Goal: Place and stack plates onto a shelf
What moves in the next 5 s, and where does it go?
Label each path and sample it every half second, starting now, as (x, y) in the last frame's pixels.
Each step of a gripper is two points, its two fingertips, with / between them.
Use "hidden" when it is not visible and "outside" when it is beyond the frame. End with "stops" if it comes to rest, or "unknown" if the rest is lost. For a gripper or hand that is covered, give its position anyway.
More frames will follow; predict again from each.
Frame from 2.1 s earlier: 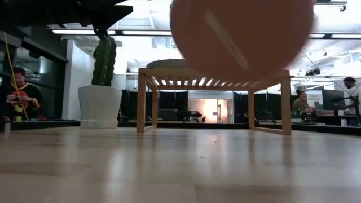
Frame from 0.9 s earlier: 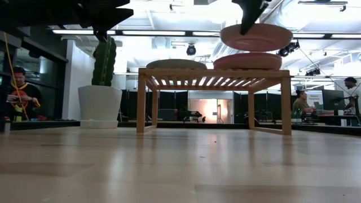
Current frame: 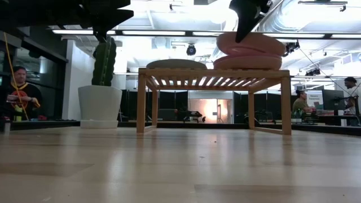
pink plate: (251, 45) (249, 45) (249, 45) (248, 54) stops
robot's right gripper: (238, 42)/(238, 42) (235, 41)/(235, 41) (235, 41)/(235, 41) (234, 47)/(236, 46) (239, 44)/(242, 41) (235, 14)/(238, 16) outside/(255, 2) (307, 7)/(306, 13) outside outside outside

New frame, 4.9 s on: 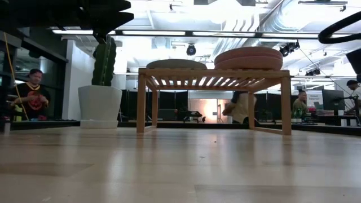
pale green plate: hidden hidden hidden (342, 94) (306, 35) hidden hidden (182, 19) (177, 44) (175, 57) (177, 60)
robot's right gripper: outside outside outside outside (334, 56)/(334, 56) (242, 2)/(242, 2) outside (217, 10)/(217, 10) (202, 41)/(202, 41) (201, 54)/(201, 54) (202, 54)/(202, 54)

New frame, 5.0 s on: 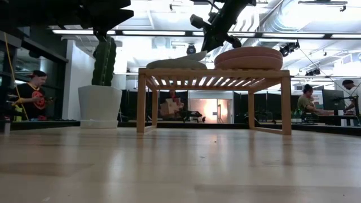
robot's left gripper: (134, 12)/(131, 3) (134, 12)/(131, 3) (134, 12)/(131, 3) (134, 12)/(131, 3) (134, 11)/(131, 2) (100, 4)/outside outside outside outside outside (54, 45)/(54, 44)
robot's right gripper: (202, 54)/(202, 54) (200, 53)/(202, 54) (201, 47)/(210, 51) (217, 18)/(223, 29) outside/(217, 6) outside/(217, 12) stops

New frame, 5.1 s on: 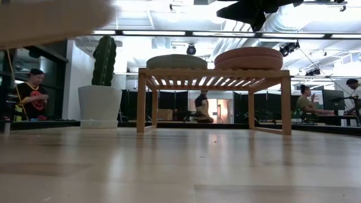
cream plate: (38, 20) (126, 31) (178, 44) (178, 54) (178, 58) stops
robot's left gripper: (87, 28)/(87, 28) (151, 7)/(151, 7) (159, 46)/(159, 46) (154, 56)/(154, 56) (155, 57)/(157, 57) (155, 48)/(160, 46) (153, 12)/(155, 6) (125, 24)/(123, 17) (112, 41)/(110, 37) (107, 46)/(107, 46) (105, 41)/(105, 41)
robot's right gripper: outside/(217, 14) outside/(217, 13) (219, 1)/(218, 14) (219, 4)/(218, 17) (219, 5)/(218, 18) (219, 6)/(218, 18) (220, 7)/(219, 19) (220, 2)/(219, 15) (220, 4)/(220, 19) outside/(220, 12) (264, 34)/(262, 38)

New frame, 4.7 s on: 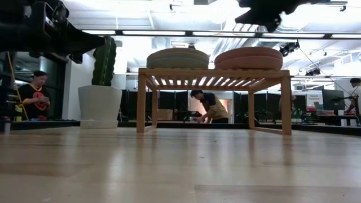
robot's left gripper: (106, 41)/(106, 41) (105, 41)/(105, 41) (105, 41)/(105, 41) (104, 57)/(104, 57) (104, 60)/(104, 60) (97, 56)/(97, 56) (93, 45)/(93, 45) (93, 45)/(93, 45) (93, 45)/(93, 45) (93, 45)/(93, 45) (81, 39)/(81, 39)
robot's right gripper: (236, 5)/(233, 19) (270, 42)/(269, 44) (255, 44)/(255, 44) (271, 45)/(271, 45) (278, 56)/(278, 56) (278, 61)/(278, 61) (287, 39)/(287, 39) (287, 40)/(287, 40) stops

